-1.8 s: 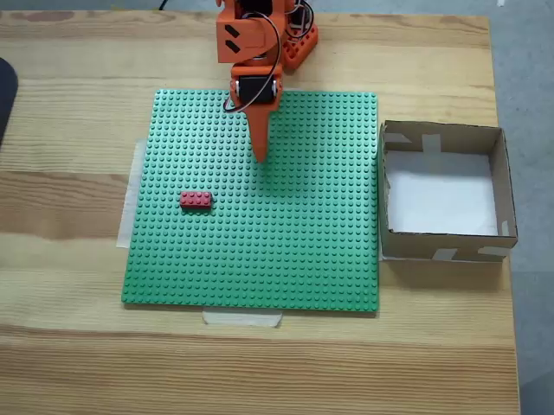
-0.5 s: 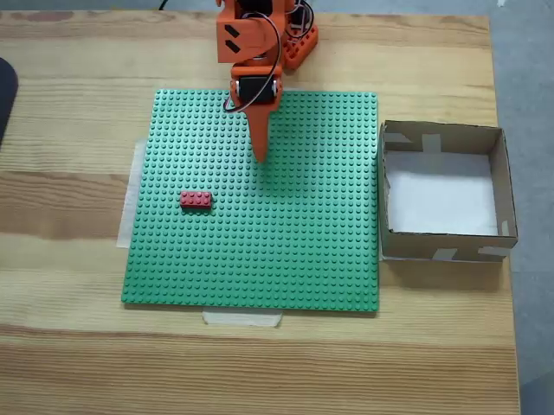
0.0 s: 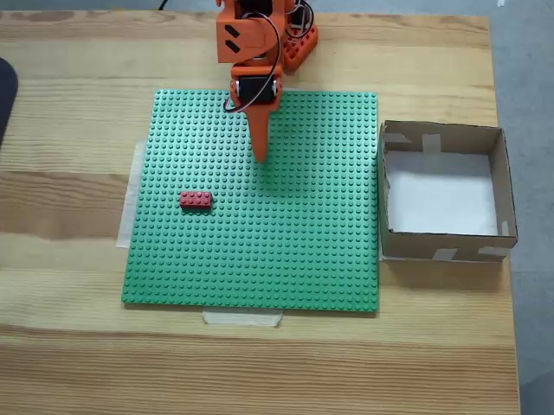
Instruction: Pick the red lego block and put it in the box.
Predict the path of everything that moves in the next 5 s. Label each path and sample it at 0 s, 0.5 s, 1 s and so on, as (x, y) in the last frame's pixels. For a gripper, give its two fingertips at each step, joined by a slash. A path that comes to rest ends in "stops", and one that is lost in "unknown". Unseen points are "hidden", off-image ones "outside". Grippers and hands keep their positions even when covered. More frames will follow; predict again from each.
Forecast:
orange gripper: (261, 161)/(261, 157) (257, 160)/(257, 156) (239, 154)/(239, 151) (221, 150)/(222, 147) (206, 156)/(207, 151) (196, 179)/(199, 162) (193, 201)/(195, 173) (190, 211)/(193, 180) (187, 215)/(192, 184) stops

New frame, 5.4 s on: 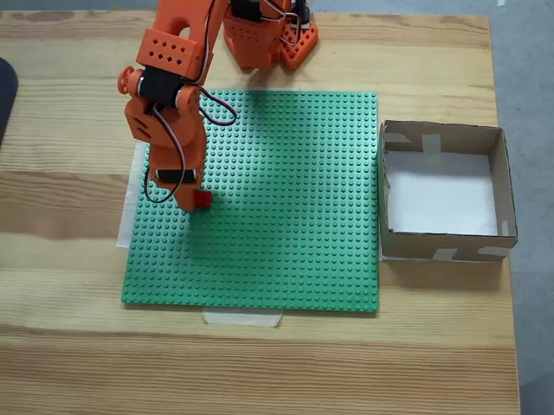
red lego block: (196, 200) (197, 195) (198, 195) (209, 182) (236, 170) (268, 164) (309, 161) (364, 144) (401, 135) (426, 146) (438, 160)
orange gripper: (188, 210)/(192, 188) (189, 205)/(192, 188) (190, 203)/(193, 188) (201, 192)/(203, 177) (229, 180)/(231, 165) (263, 175)/(263, 159) (307, 171)/(303, 156) (365, 154)/(357, 140) (405, 144)/(395, 131) (431, 154)/(419, 141) (444, 168)/(432, 156)

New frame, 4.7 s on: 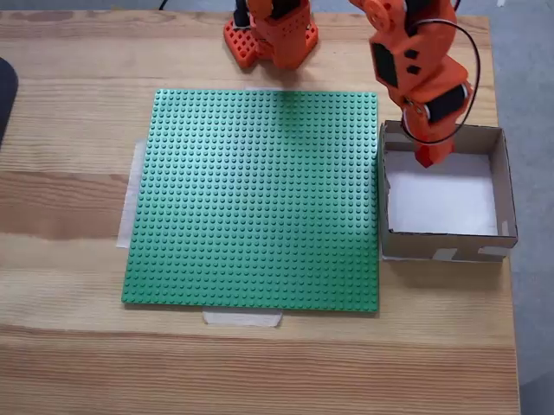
red lego block: (434, 152) (441, 165) (444, 169) (448, 172) (449, 172) (447, 170) (439, 173) (424, 185) (408, 198) (402, 203) (402, 203)
orange gripper: (440, 160)/(428, 148) (448, 173)/(435, 161) (451, 177)/(438, 165) (455, 180)/(441, 167) (457, 180)/(443, 167) (455, 177)/(442, 166) (442, 167)/(430, 157) (413, 147)/(404, 140) (384, 127)/(378, 122) (342, 114)/(339, 110) (304, 119)/(303, 116)

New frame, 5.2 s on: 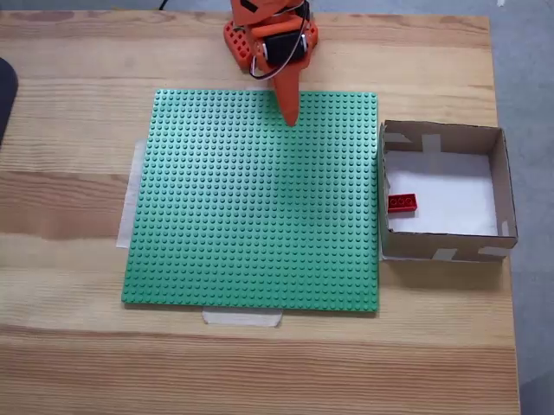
orange gripper: (292, 124)/(291, 122) (255, 144)/(255, 141) (249, 154)/(249, 150) stops

